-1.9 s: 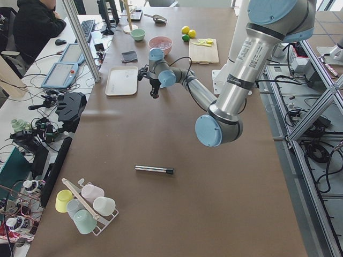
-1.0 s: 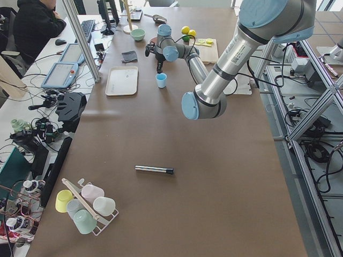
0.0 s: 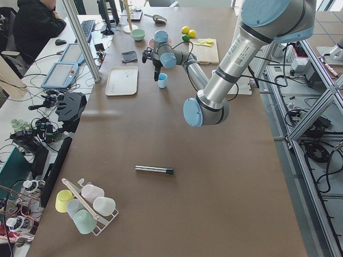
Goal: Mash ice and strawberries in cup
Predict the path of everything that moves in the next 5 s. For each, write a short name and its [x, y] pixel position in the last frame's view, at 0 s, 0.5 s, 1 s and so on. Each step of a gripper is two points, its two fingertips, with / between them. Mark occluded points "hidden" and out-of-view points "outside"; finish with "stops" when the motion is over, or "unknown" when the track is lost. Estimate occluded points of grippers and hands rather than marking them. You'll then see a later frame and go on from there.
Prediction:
steel muddler with black tip: [154, 170] [154, 170] [154, 170] [154, 170] [154, 170] [154, 170] [152, 167] [144, 156] [135, 145] [129, 118] [124, 88]
robot's left gripper: [156, 81]/[158, 71] [139, 111]/[142, 100] [132, 149]/[136, 136] [135, 165]/[140, 151] [139, 172]/[143, 159] [144, 174]/[148, 161] [146, 172]/[148, 164] [145, 168]/[147, 164] [126, 143]/[128, 139] [104, 110]/[107, 106] [116, 84]/[118, 81]

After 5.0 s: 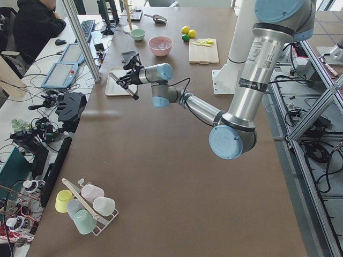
steel muddler with black tip: [124, 86] [138, 72] [150, 60] [153, 65] [155, 68] [154, 66] [151, 64] [154, 66] [151, 75] [146, 87] [141, 98]
robot's left gripper: [117, 83]/[120, 80] [134, 59]/[135, 57] [146, 58]/[147, 55] [150, 63]/[152, 60] [150, 66]/[152, 63] [149, 62]/[150, 59] [147, 61]/[148, 58] [150, 66]/[151, 63] [146, 57]/[148, 54] [134, 66]/[136, 63] [130, 95]/[130, 91]

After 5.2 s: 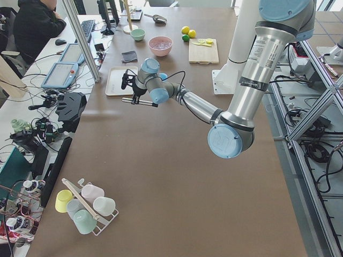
steel muddler with black tip: [140, 102] [147, 126] [155, 150] [160, 168] stops
robot's left gripper: [133, 103]/[133, 100] [144, 135]/[145, 131] [151, 159]/[152, 155] [152, 170]/[154, 165] [147, 172]/[150, 159] [127, 161]/[129, 145] [120, 156]/[120, 138] [120, 151]/[121, 132] [121, 158]/[123, 139] [123, 175]/[128, 156] [126, 181]/[130, 162]

